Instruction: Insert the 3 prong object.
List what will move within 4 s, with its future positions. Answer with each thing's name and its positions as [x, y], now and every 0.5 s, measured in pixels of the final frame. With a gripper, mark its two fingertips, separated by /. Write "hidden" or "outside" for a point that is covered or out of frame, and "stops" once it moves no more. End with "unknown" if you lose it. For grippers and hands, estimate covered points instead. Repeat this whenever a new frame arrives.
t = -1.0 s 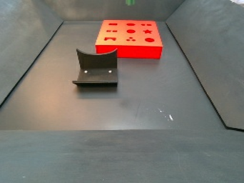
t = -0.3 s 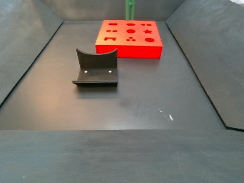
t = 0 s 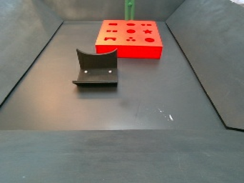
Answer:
green three-prong peg: [130, 10] [124, 12] [129, 15] [129, 18] [130, 19] [131, 21] [131, 24] [130, 26] [131, 28]
robot gripper: outside outside outside [124, 0]/[136, 2] [126, 1]/[137, 4] [126, 5]/[138, 8] [126, 13]/[137, 16] [125, 16]/[136, 19] [126, 18]/[137, 21]

